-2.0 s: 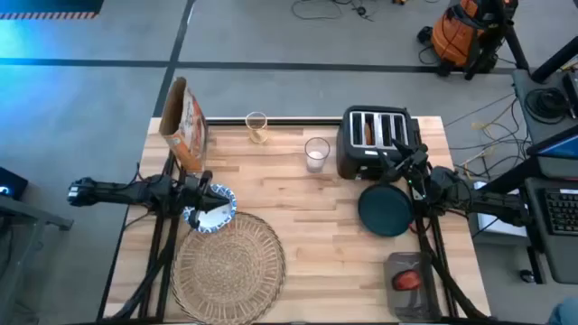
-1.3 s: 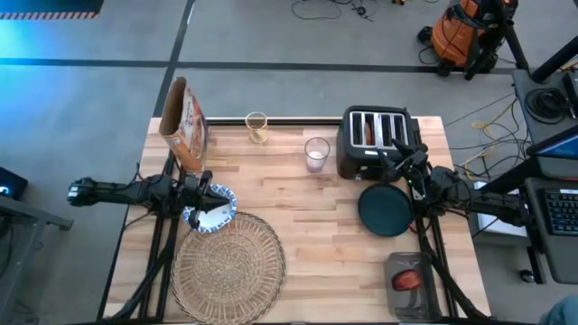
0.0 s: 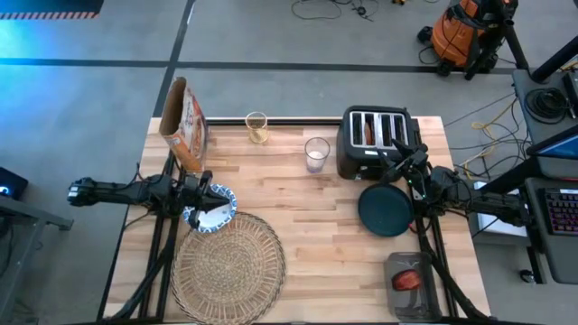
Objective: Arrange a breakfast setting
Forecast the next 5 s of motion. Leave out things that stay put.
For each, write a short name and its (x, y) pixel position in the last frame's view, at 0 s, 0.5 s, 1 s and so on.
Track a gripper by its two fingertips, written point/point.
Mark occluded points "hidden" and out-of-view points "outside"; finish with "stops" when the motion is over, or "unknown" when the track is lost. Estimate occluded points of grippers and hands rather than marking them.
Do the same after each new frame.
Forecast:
robot's right gripper: (377, 151)/(390, 141) (377, 151)/(390, 141) (377, 151)/(390, 141) (377, 151)/(390, 141) (377, 151)/(390, 141) (379, 149)/(391, 140) (380, 148)/(391, 140) (378, 150)/(389, 140) (383, 151)/(390, 139) (386, 150)/(390, 139) (367, 153)/(374, 139)

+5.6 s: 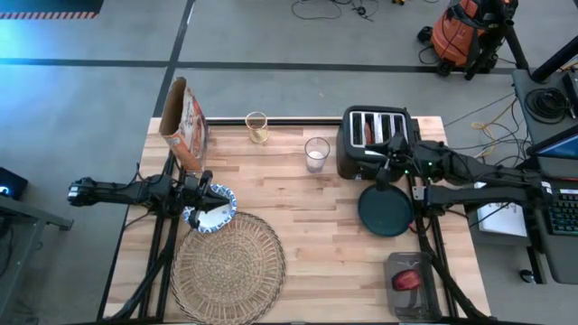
dark teal plate: (386, 210) (386, 210) (386, 210) (386, 210) (386, 211) (386, 211) (386, 212) (377, 212) (363, 212) (349, 213) (335, 213)
robot's left gripper: (230, 202)/(230, 202) (228, 189)/(228, 189) (228, 186)/(228, 186) (231, 178)/(231, 178) (243, 181)/(243, 181) (239, 187)/(239, 187) (233, 185)/(233, 185) stops
robot's right gripper: (360, 160)/(366, 146) (356, 162)/(362, 149) (346, 167)/(353, 155) (347, 185)/(359, 177) (349, 210)/(363, 203) (350, 225)/(365, 217) (351, 229)/(363, 221) (348, 230)/(351, 228) (329, 234)/(329, 233) (322, 236)/(322, 235) (320, 242)/(321, 238)

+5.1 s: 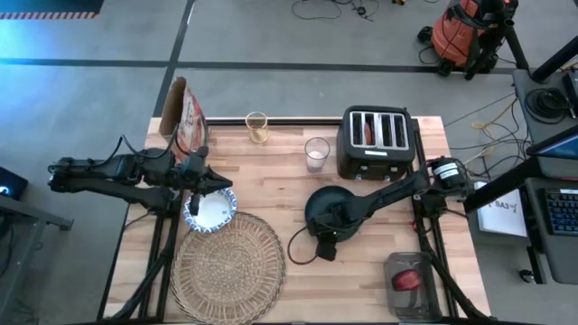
dark teal plate: (332, 213) (331, 213) (329, 212) (329, 212) (329, 212) (339, 211) (352, 208) (358, 208) (358, 208) (367, 207) (374, 207)
round woven placemat: (228, 269) (228, 269) (228, 269) (228, 269) (236, 268) (256, 261) (278, 252) (287, 249) (287, 249) (301, 245) (307, 239)
blue and white paper bowl: (210, 209) (210, 209) (210, 209) (210, 209) (216, 204) (229, 196) (244, 186) (249, 182) stops
robot's right gripper: (318, 243)/(319, 239) (304, 241)/(306, 232) (275, 236)/(275, 229) (263, 247)/(263, 241) (273, 252)/(272, 246) (300, 248)/(299, 242) (329, 240)/(329, 234) (314, 243)/(314, 237) (277, 249)/(276, 243) (295, 244)/(294, 238) (302, 238)/(302, 232)

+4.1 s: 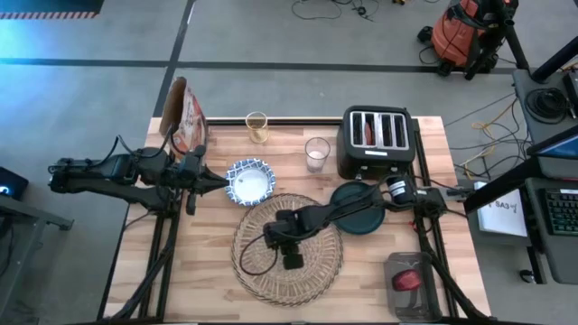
dark teal plate: (358, 208) (369, 207) (376, 207) (376, 207) (377, 207) (377, 207) (377, 207) (380, 207) (374, 208) (348, 208) (330, 219)
round woven placemat: (287, 249) (304, 244) (308, 237) (308, 236) (308, 234) (308, 234) (308, 234) (308, 234) (306, 236) (300, 240) (296, 243)
robot's right gripper: (279, 249)/(277, 243) (299, 243)/(298, 237) (302, 235)/(301, 229) (297, 230)/(297, 223) (326, 219)/(328, 213) (353, 220)/(357, 215) (349, 225)/(355, 218) (351, 224)/(356, 219) (352, 223)/(353, 223) (339, 232)/(339, 232) (332, 245)/(332, 245)

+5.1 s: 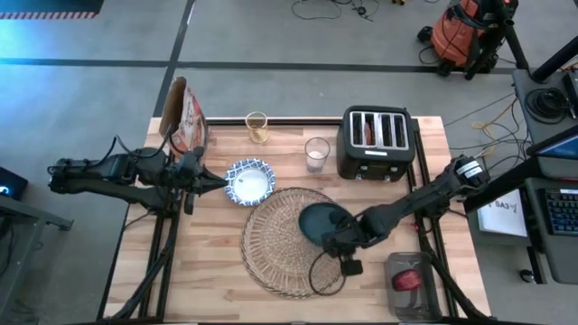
dark teal plate: (327, 226) (325, 234) (326, 238) (327, 240) (327, 240) (327, 240) (334, 238) (342, 235) stops
round woven placemat: (296, 243) (295, 244) (295, 244) (295, 244) (295, 244) (295, 244) (303, 240) (311, 237) stops
robot's left gripper: (229, 183)/(229, 183) (229, 183)/(229, 183) (229, 183)/(229, 183) (229, 183)/(229, 183) (228, 183)/(228, 183) (228, 183)/(228, 183) (228, 184)/(228, 184) (230, 195)/(230, 195) (230, 201)/(230, 206) (237, 186)/(238, 195) (245, 196)/(246, 205)
robot's right gripper: (331, 252)/(331, 252) (327, 267)/(327, 267) (323, 275)/(321, 268) (284, 246)/(284, 242) (269, 246)/(269, 244) (266, 248)/(266, 247) (278, 244)/(278, 243) (280, 238)/(280, 236) (297, 222)/(298, 216) (319, 212)/(320, 204) (340, 208)/(342, 201)

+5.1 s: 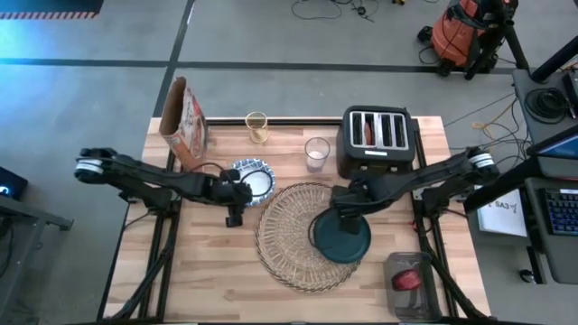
blue and white paper bowl: (249, 182) (251, 181) (256, 188) (269, 212) (279, 233) (285, 239) stops
robot's left gripper: (246, 197)/(247, 205) (247, 200)/(248, 207) (253, 209)/(253, 209) (260, 230)/(260, 231) (265, 254)/(265, 254) (271, 256)/(271, 257) (271, 252)/(267, 258) (263, 238)/(259, 244) (262, 219)/(259, 225) (257, 195)/(256, 201) (260, 195)/(258, 202)
robot's right gripper: (342, 207)/(344, 200) (344, 206)/(347, 199) (345, 207)/(347, 200) (345, 207)/(347, 200) (343, 205)/(345, 198) (340, 206)/(342, 199) (340, 206)/(342, 199) (340, 206)/(342, 199) (333, 195)/(335, 188) (321, 161)/(322, 153) (319, 159)/(321, 152)

